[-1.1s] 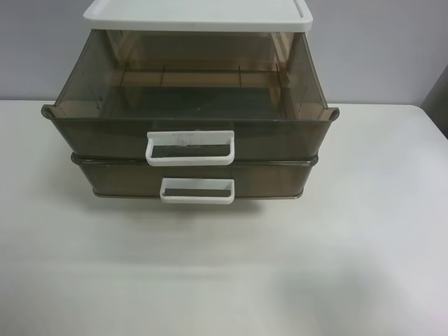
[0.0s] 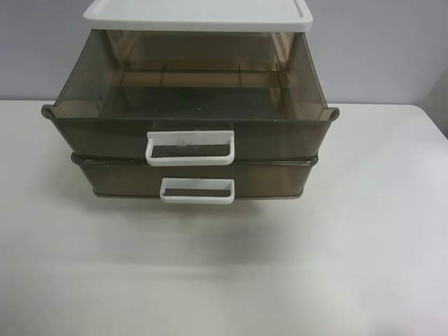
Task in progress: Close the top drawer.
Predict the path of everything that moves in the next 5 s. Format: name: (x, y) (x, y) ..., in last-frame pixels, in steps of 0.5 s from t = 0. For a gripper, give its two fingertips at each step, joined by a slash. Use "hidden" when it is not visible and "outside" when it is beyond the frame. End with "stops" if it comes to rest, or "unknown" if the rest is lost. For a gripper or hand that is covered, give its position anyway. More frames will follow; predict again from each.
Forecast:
smoky translucent drawer with white handle: (191, 97) (191, 97) (191, 97) (192, 95) (200, 78) (200, 65) (199, 52) stops
black robot gripper: outside (260, 157)/(278, 173) (130, 335)/(165, 335) (141, 263)/(167, 273) (162, 207)/(178, 215) (158, 165)/(171, 172) (153, 123)/(164, 129) (153, 122)/(163, 128) outside outside outside

